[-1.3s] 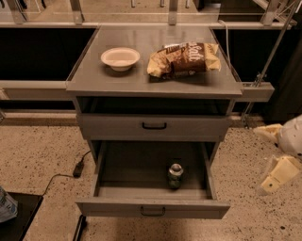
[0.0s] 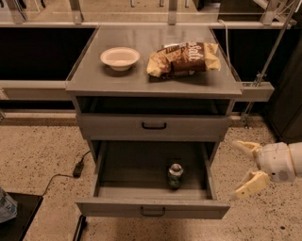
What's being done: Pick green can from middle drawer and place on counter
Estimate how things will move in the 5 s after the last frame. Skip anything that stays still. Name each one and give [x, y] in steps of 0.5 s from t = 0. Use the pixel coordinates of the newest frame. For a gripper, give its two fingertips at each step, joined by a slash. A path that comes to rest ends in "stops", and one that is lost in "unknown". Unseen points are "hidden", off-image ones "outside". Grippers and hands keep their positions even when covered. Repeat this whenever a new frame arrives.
robot gripper: [232, 196]/[233, 143] [190, 181]/[207, 143] [170, 178]/[196, 143] [152, 193]/[183, 152] [116, 231]/[151, 180] [124, 223]/[160, 179] [140, 213]/[179, 180] [156, 201]/[193, 173] [161, 196]/[197, 171] [162, 189]/[196, 168] [163, 181]/[196, 164]

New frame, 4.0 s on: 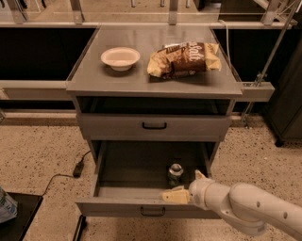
green can: [176, 176] [176, 176] [176, 176] [176, 176] [176, 176] [174, 176] [173, 177] [170, 173] [165, 160] [160, 143] [158, 125]
robot gripper: [161, 196]/[197, 171] [162, 189]/[196, 168] [163, 181]/[196, 164] [162, 178]/[193, 162] [155, 181]/[185, 165] [158, 179]/[182, 166] [160, 177]/[179, 167] [159, 171]/[175, 162] [152, 159]/[169, 148] [145, 143]/[162, 129] [141, 126]/[159, 110]

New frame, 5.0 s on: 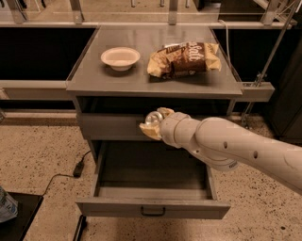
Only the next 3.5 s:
green can: [158, 125] [156, 115] [144, 77] [131, 57] [125, 56] [123, 61] stops
white paper bowl: [121, 58] [121, 58] [121, 58] [121, 58] [117, 56] [113, 54] stops
robot gripper: [141, 126]/[159, 110] [138, 115]/[157, 99] [124, 77]/[145, 58] [112, 57]/[130, 40] [106, 54]/[124, 39] [105, 58]/[123, 44] stops

